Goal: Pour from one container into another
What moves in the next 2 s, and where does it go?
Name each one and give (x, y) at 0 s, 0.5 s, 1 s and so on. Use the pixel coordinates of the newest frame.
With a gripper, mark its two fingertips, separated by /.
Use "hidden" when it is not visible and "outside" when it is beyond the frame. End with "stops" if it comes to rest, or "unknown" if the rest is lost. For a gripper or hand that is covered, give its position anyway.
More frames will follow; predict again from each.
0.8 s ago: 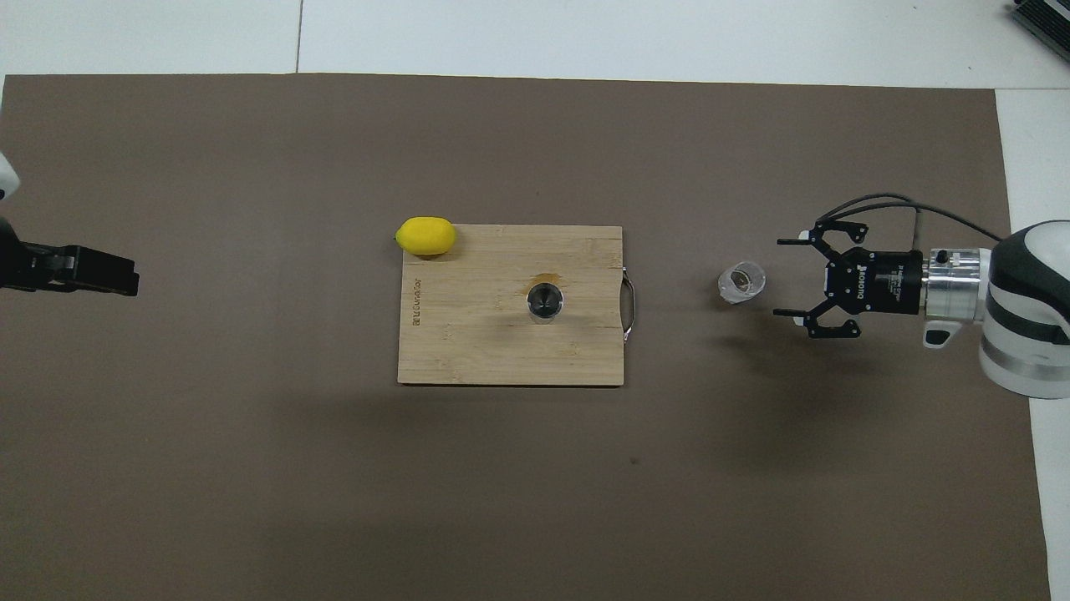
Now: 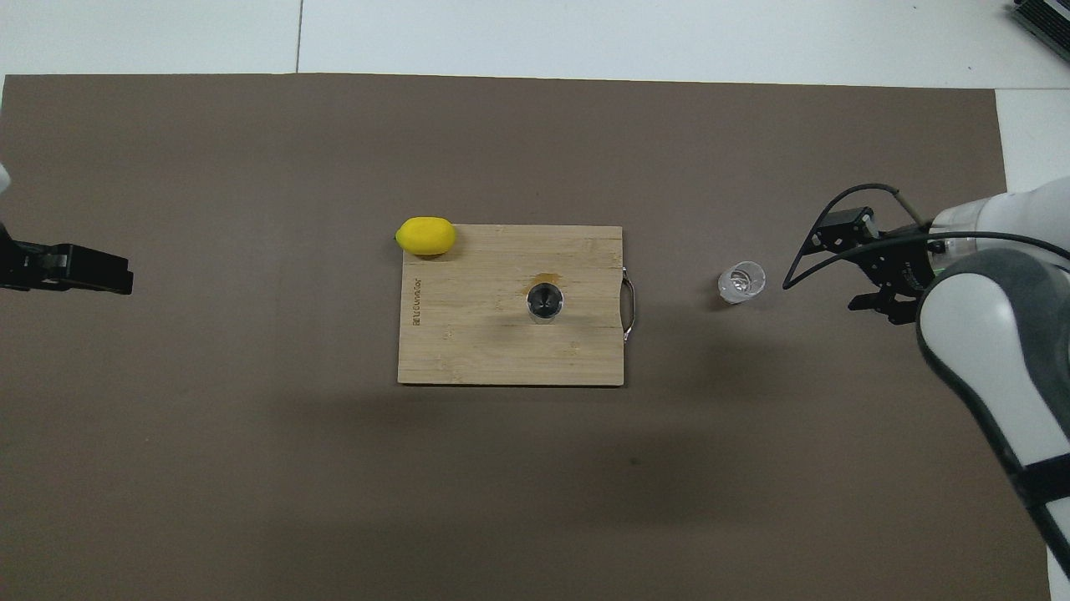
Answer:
robot's left gripper: (119, 280)/(23, 278) (118, 257)/(23, 256) stops
robot's right gripper: (854, 297)/(808, 248) (928, 272)/(849, 249) (1036, 280)/(940, 256) (1032, 302)/(934, 282) (1036, 298)/(938, 287)

